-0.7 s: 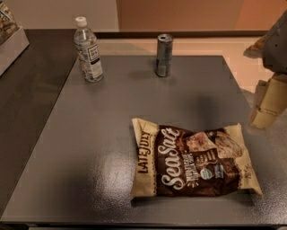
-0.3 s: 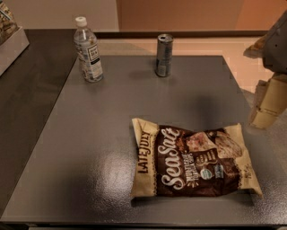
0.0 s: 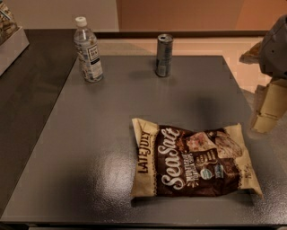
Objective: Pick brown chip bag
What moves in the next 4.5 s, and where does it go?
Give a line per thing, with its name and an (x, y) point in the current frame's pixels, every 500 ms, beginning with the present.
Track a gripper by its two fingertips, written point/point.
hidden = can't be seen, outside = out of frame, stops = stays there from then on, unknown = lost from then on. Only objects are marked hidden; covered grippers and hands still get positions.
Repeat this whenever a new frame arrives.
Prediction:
brown chip bag: (194, 161) (194, 161) (194, 161) (194, 161) (194, 161) (192, 161) (191, 158) (191, 151) (190, 145) (193, 133)
robot gripper: (240, 60)/(255, 137) (236, 78)/(256, 157) (230, 97)/(252, 176) (224, 114)/(246, 193) (221, 123)/(239, 201) (217, 130)/(226, 188) (216, 131)/(221, 174) (217, 130)/(221, 159) (217, 129)/(221, 144) (221, 118)/(225, 132)

